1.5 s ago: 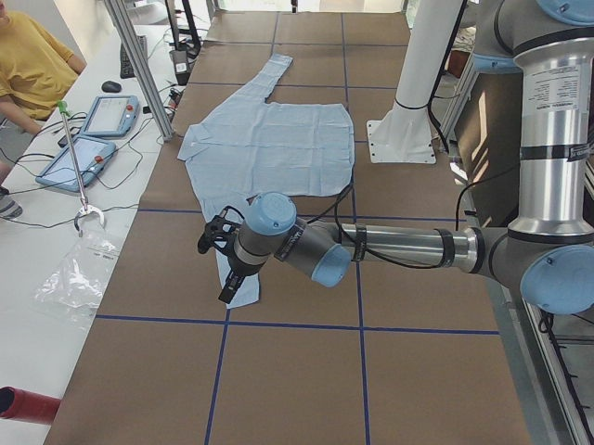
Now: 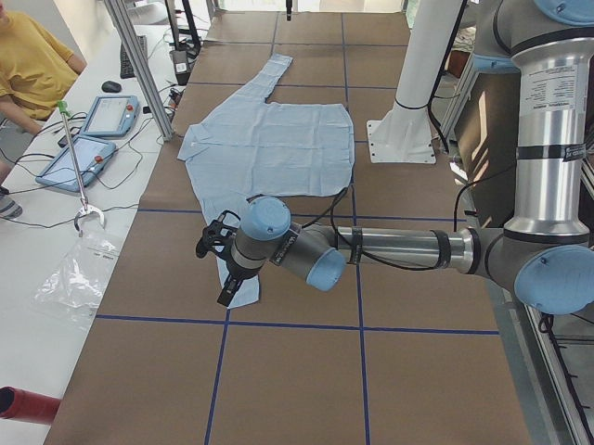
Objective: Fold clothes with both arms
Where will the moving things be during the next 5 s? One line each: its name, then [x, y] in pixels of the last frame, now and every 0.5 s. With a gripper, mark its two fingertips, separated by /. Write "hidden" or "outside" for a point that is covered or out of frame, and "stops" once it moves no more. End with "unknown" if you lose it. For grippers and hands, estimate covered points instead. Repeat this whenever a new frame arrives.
robot's right gripper: [290, 21]/[290, 15] [279, 35]/[278, 28] [274, 46]/[272, 39] [275, 50]/[274, 42] [275, 52]/[273, 44] [274, 53]/[273, 45] [276, 56]/[275, 48] [277, 57]/[277, 51] [277, 54]/[277, 54] [277, 51]/[277, 51] [271, 62]/[271, 62]

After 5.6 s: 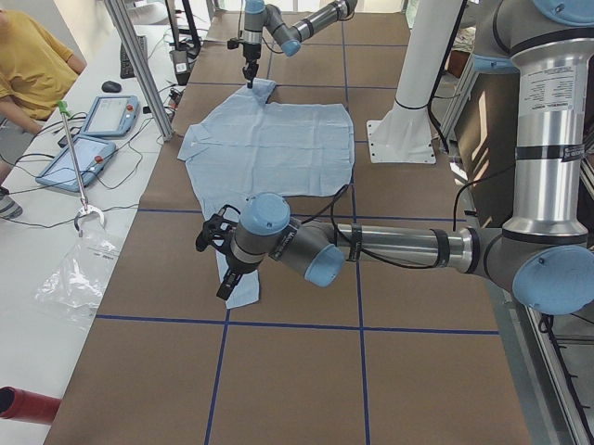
robot's left gripper: [224, 292]/[241, 263] [226, 290]/[242, 262] [228, 291]/[245, 262] [231, 291]/[247, 262] [233, 293]/[249, 264] [230, 312]/[245, 282] [224, 330]/[234, 298] [241, 303]/[242, 275] [251, 299]/[250, 273] [255, 303]/[254, 278] [256, 303]/[255, 280]
robot's right gripper: [251, 89]/[251, 89] [233, 115]/[233, 115] [234, 134]/[234, 134] [236, 141]/[236, 141] [230, 142]/[236, 138] [236, 129]/[246, 123] [250, 109]/[259, 104] [254, 100]/[262, 96] stops

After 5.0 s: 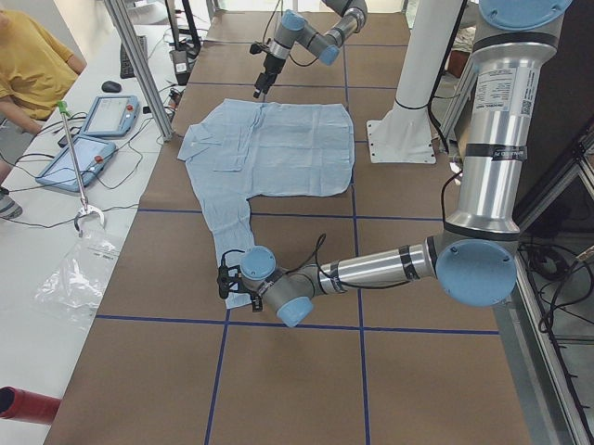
light blue shirt: [260, 162] [260, 162] [260, 162] [260, 162] [261, 160] [263, 157] [265, 154] [266, 152] stops
robot's left gripper: [256, 303]/[255, 280] [259, 303]/[258, 283] [260, 301]/[259, 293] [257, 291]/[257, 291] [243, 250]/[243, 250] [234, 180]/[234, 180] [242, 120]/[242, 120] [251, 100]/[251, 100] [259, 101]/[259, 101] [261, 104]/[259, 91] [271, 119]/[268, 99]
robot's right gripper: [256, 98]/[265, 94] [257, 98]/[265, 94] [257, 98]/[265, 94] [257, 98]/[265, 94] [259, 90]/[267, 86] [260, 80]/[268, 77] [261, 72]/[269, 67] [261, 69]/[268, 64] [261, 67]/[268, 62] [263, 69]/[270, 63] [289, 90]/[294, 84]

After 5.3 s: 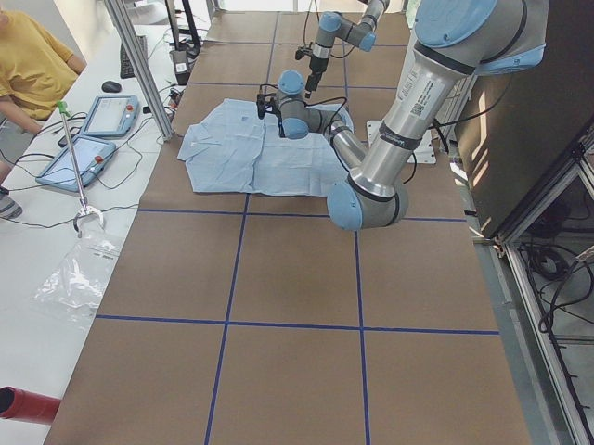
robot's left gripper: [281, 135]/[280, 115] [279, 157]/[280, 137] [279, 162]/[279, 142] [278, 164]/[278, 143] [278, 164]/[278, 143] [279, 163]/[278, 142] [279, 163]/[278, 143] [280, 165]/[278, 144] [302, 178]/[300, 156] [324, 187]/[321, 168] [338, 193]/[334, 175]
robot's right gripper: [309, 99]/[315, 92] [327, 107]/[334, 98] [333, 109]/[340, 100] [334, 109]/[340, 101] [336, 108]/[339, 104] [337, 109]/[340, 105] [339, 108]/[340, 106] [340, 104]/[340, 104] stops

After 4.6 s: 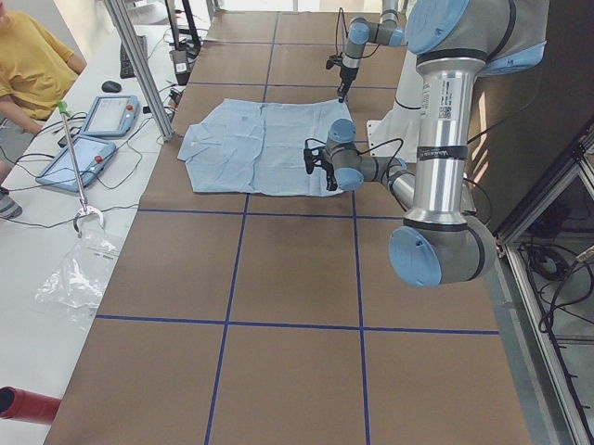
robot's left gripper: [327, 188]/[324, 169] [339, 194]/[336, 177] [341, 195]/[338, 181] [341, 196]/[339, 185] [344, 195]/[342, 187] [344, 194]/[343, 189] [346, 189]/[346, 189] [352, 178]/[352, 178] [361, 168]/[361, 167] [351, 158]/[351, 158] [315, 145]/[315, 145]
robot's right gripper: [341, 103]/[341, 103] [341, 103]/[341, 103] [341, 103]/[341, 103] [341, 103]/[341, 103] [341, 103]/[341, 103] [341, 103]/[341, 103] [341, 103]/[341, 102] [347, 97]/[347, 97] [354, 89]/[354, 88] [345, 84]/[345, 84] [322, 72]/[322, 72]

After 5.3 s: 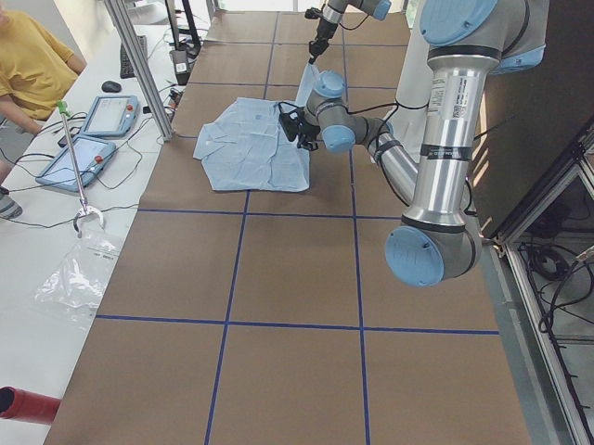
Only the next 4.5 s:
light blue shirt: [262, 143] [256, 144] [251, 145] [248, 146] stops
robot's left gripper: [299, 147]/[299, 147] [273, 155]/[273, 155] [248, 160]/[248, 160] [228, 169]/[228, 169] [216, 177]/[216, 177] [212, 182]/[212, 182] [214, 183]/[213, 180] [214, 174]/[212, 165] stops
robot's right gripper: [311, 64]/[311, 64] [294, 67]/[294, 67] [275, 74]/[275, 74] [257, 79]/[257, 79] [247, 88]/[247, 88] [243, 92]/[243, 92] [241, 93]/[241, 93] [238, 93]/[243, 92] [260, 92]/[268, 89] [277, 100]/[286, 97]

